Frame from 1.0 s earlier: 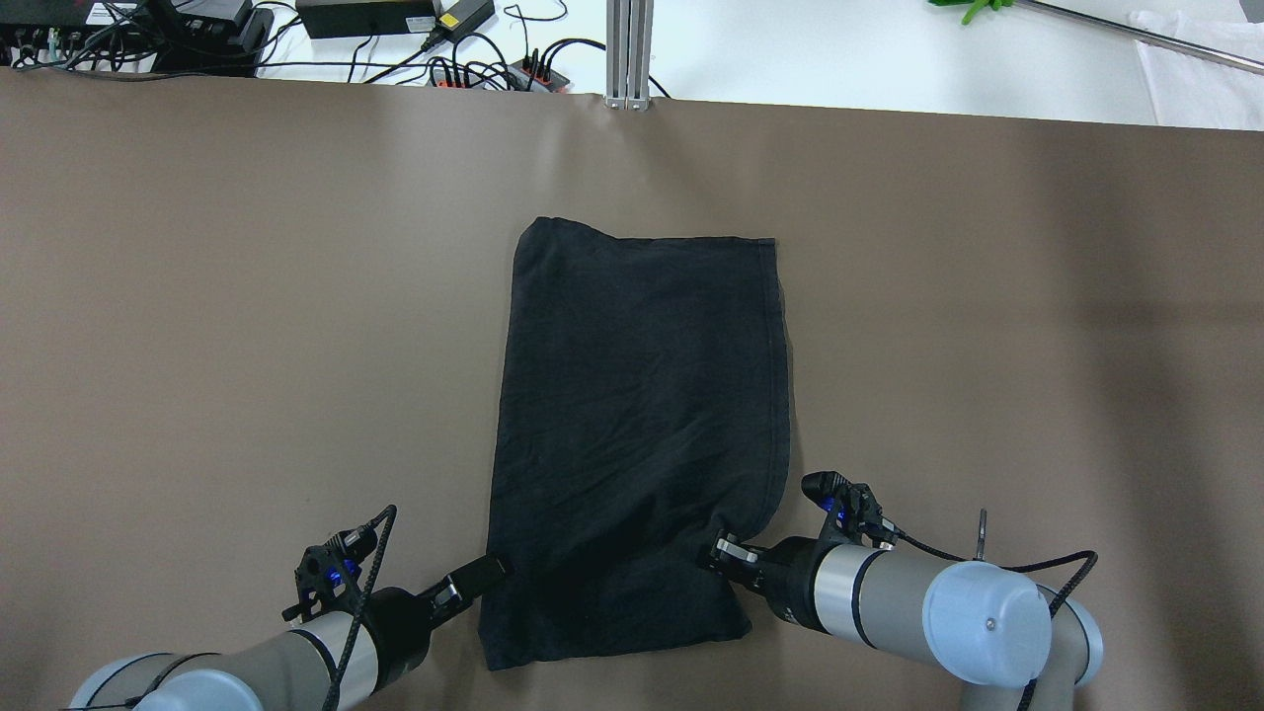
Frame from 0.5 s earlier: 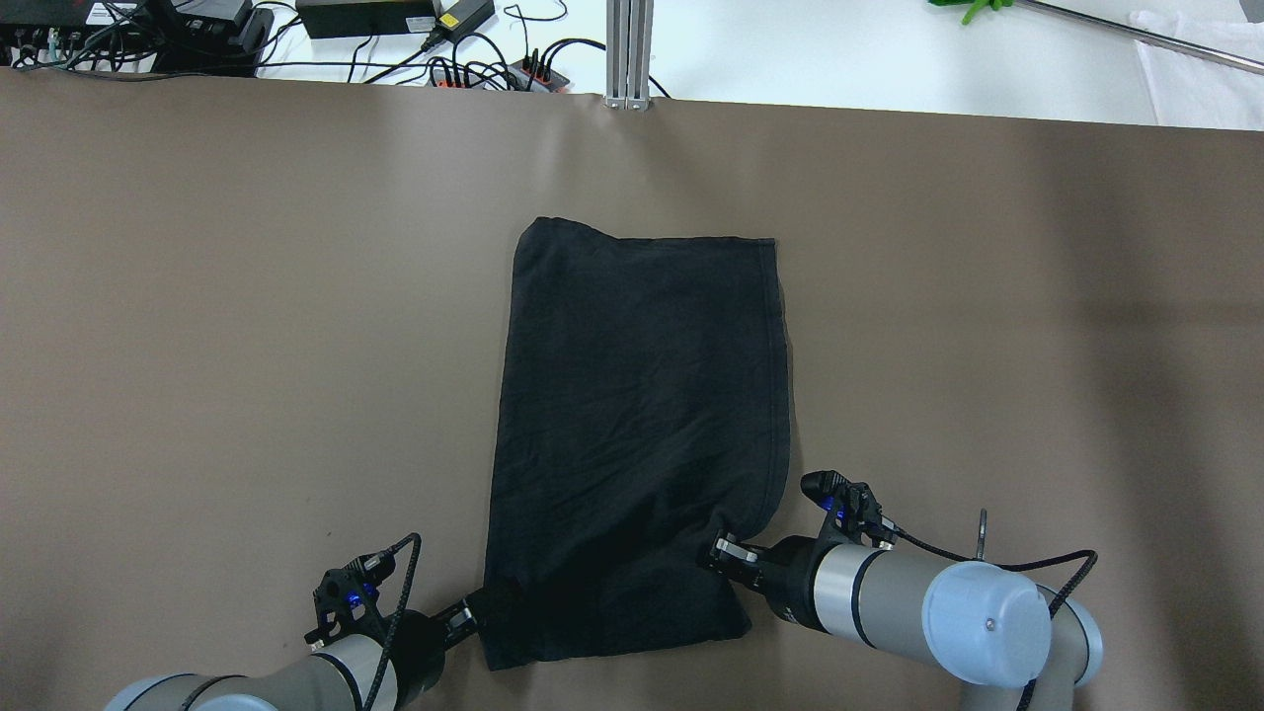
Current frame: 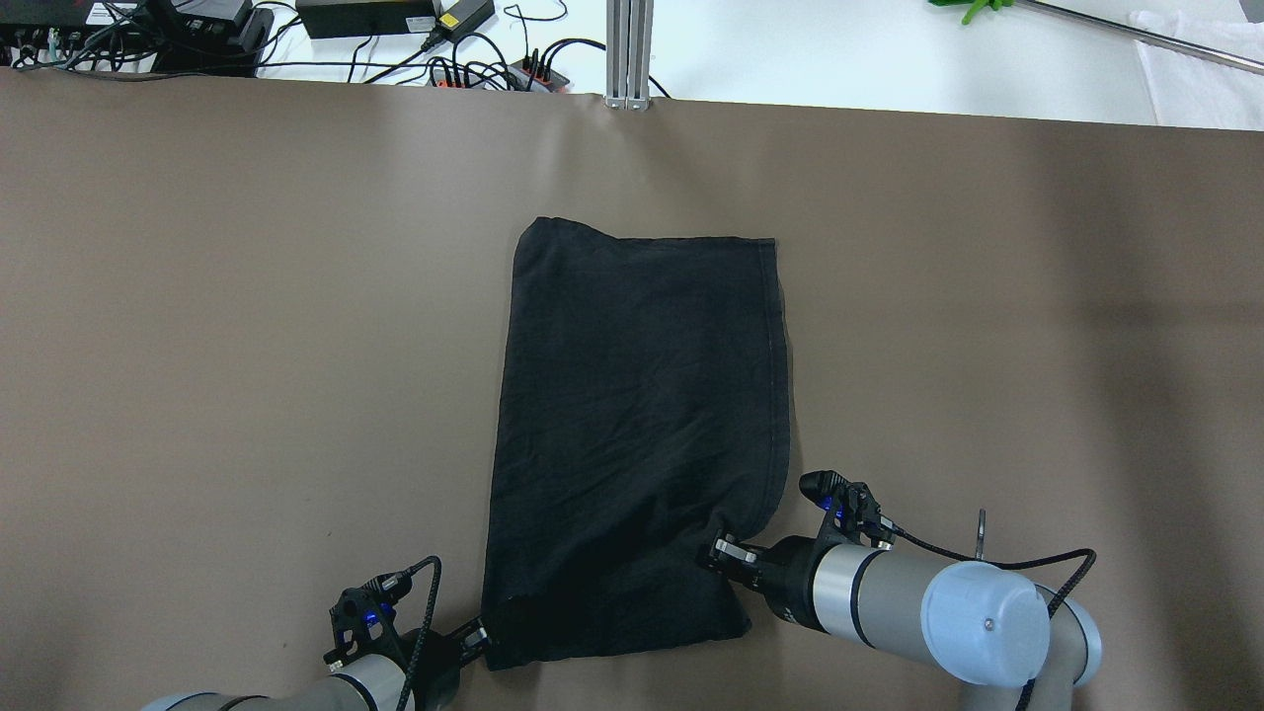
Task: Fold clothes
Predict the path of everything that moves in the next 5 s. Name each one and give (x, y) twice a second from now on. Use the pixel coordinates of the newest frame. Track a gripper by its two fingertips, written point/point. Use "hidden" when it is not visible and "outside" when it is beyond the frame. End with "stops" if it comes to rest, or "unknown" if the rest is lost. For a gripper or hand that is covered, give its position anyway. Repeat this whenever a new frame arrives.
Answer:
black shorts: (636, 442) (636, 442) (636, 445) (642, 475) (647, 506) (657, 468) (659, 434) (660, 416) stops
robot's left gripper: (477, 635)/(531, 601) (497, 625)/(533, 602) (506, 606)/(507, 605) (493, 614)/(495, 613) (512, 618)/(513, 617) (546, 455)/(548, 454) (590, 334)/(592, 333) (570, 300)/(572, 299) (564, 300)/(567, 299) (509, 257)/(545, 227) (404, 201)/(460, 160)
robot's right gripper: (701, 555)/(705, 557) (700, 555)/(704, 557) (697, 559)/(701, 561) (676, 624)/(680, 626) (667, 668)/(672, 671) (717, 527)/(722, 530) (751, 450)/(755, 453) (729, 407)/(734, 409) (724, 392)/(732, 396) (729, 358)/(772, 382) (687, 368)/(749, 400)

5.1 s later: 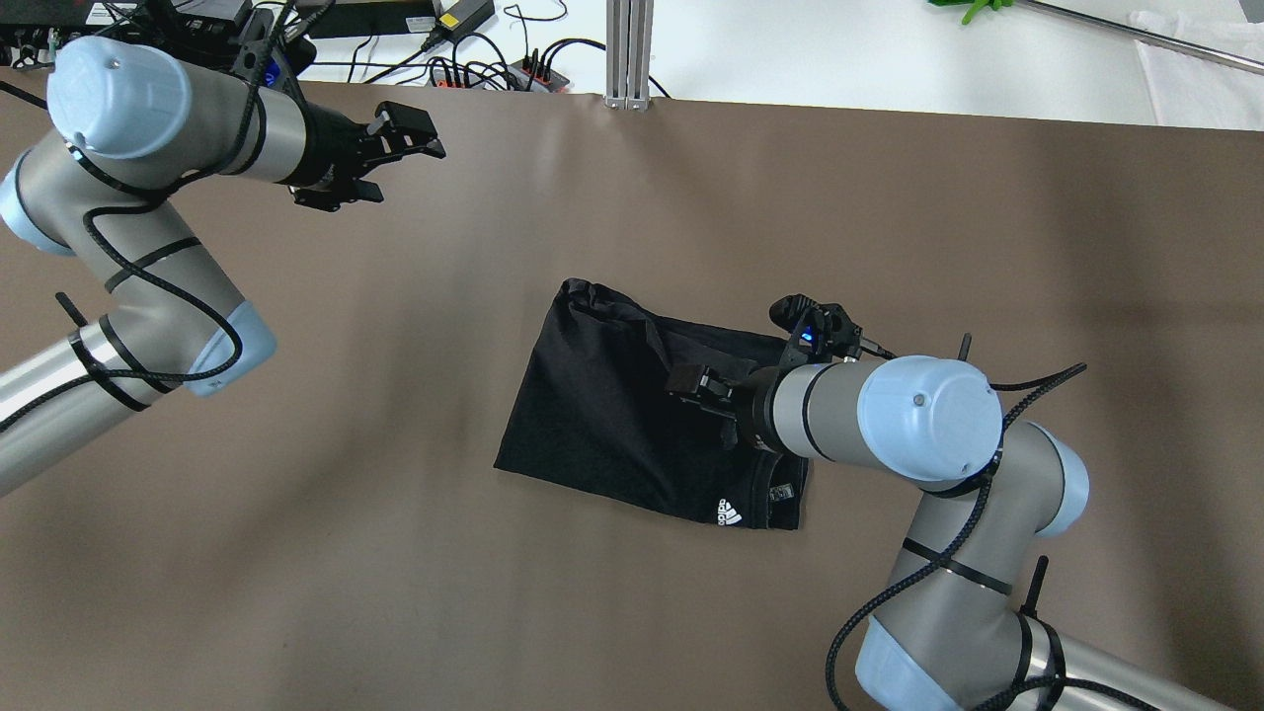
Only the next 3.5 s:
robot's left gripper: (380, 189)/(436, 149) (328, 174)/(385, 136) (325, 175)/(382, 137) (331, 178)/(388, 141) (345, 175)/(402, 138) (365, 162)/(423, 125) (319, 113)/(380, 85) (157, 72)/(224, 60)
robot's right gripper: (674, 393)/(738, 424) (623, 456)/(691, 481) (618, 455)/(686, 474) (652, 401)/(718, 416) (698, 325)/(759, 340) (779, 246)/(842, 257) (875, 230)/(940, 225) (1066, 249)/(1134, 224)

